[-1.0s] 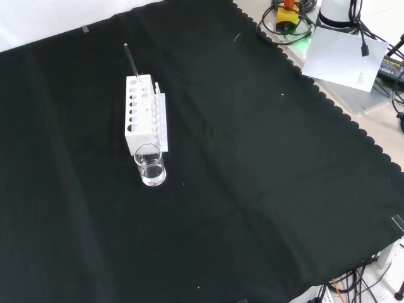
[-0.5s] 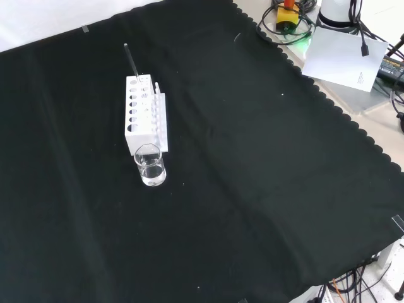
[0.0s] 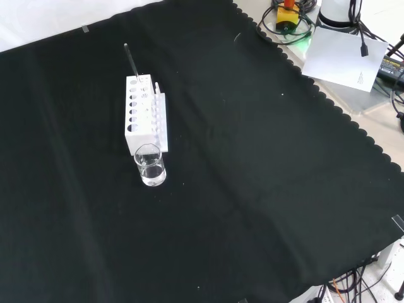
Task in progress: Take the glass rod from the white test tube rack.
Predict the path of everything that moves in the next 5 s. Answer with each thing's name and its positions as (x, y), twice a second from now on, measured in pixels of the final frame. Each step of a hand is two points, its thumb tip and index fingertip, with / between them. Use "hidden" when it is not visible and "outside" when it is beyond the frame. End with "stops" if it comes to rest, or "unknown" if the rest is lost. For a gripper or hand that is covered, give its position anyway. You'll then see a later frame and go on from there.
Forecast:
white and black robot hand: outside outside outside outside outside (147, 4)/(100, 0) (145, 13)/(99, 5) (143, 28)/(99, 20) (142, 42)/(101, 38) (141, 50)/(105, 51) (138, 55)/(110, 59)

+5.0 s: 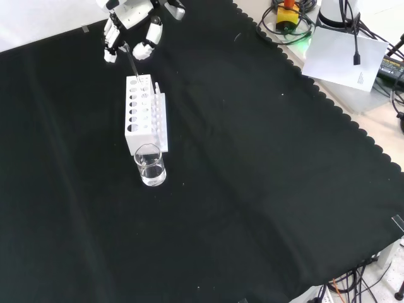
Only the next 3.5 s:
clear glass rod: (136, 72) (136, 72) (136, 72) (136, 72) (136, 70) (140, 63) (138, 46) (136, 32)
white and black robot hand: (138, 55)/(110, 59) (138, 54)/(112, 56) (136, 57)/(115, 61) (134, 57)/(125, 58) (133, 52)/(124, 54) (142, 40)/(132, 41) (143, 18)/(133, 17) (145, 2)/(134, 0)

